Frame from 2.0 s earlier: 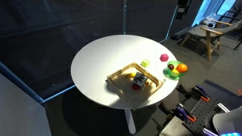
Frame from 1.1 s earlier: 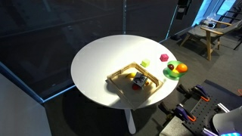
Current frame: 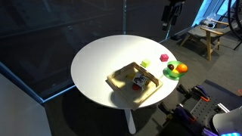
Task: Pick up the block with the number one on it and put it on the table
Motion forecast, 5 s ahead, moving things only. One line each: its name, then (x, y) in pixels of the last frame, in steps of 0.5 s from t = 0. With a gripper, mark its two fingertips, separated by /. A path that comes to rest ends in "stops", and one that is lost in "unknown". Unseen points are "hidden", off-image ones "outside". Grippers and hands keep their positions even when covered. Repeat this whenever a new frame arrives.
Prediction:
gripper: (173, 25)/(165, 31) (165, 33)/(156, 38) (165, 40)/(156, 45) (165, 41)/(156, 47) (164, 44)/(155, 50) (156, 53)/(148, 59) (149, 61)/(142, 69) (146, 66)/(139, 74) (145, 69)/(138, 77) (144, 72)/(139, 78) (142, 74)/(141, 75)

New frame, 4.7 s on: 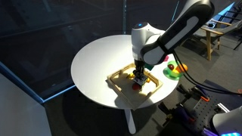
black and white patterned block: (140, 80) (142, 74) (146, 65) (150, 57) (154, 53) (156, 50) (157, 49) (157, 53) (156, 57) (157, 58) (158, 58)
gripper: (142, 74)/(139, 77) (142, 71)/(142, 72) (147, 61)/(146, 61) (152, 52)/(151, 53) (156, 48)/(155, 48) (158, 44)/(157, 44) (160, 45)/(159, 45) (159, 49)/(158, 49) (159, 53)/(158, 53) (160, 53)/(154, 53) (158, 50)/(148, 51)

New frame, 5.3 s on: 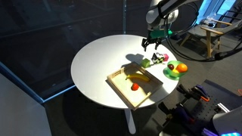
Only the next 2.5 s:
gripper: (156, 50)/(146, 51) (155, 49)/(145, 52) (156, 48)/(146, 52) (158, 44)/(147, 48) (161, 39)/(150, 44) (166, 37)/(155, 42)

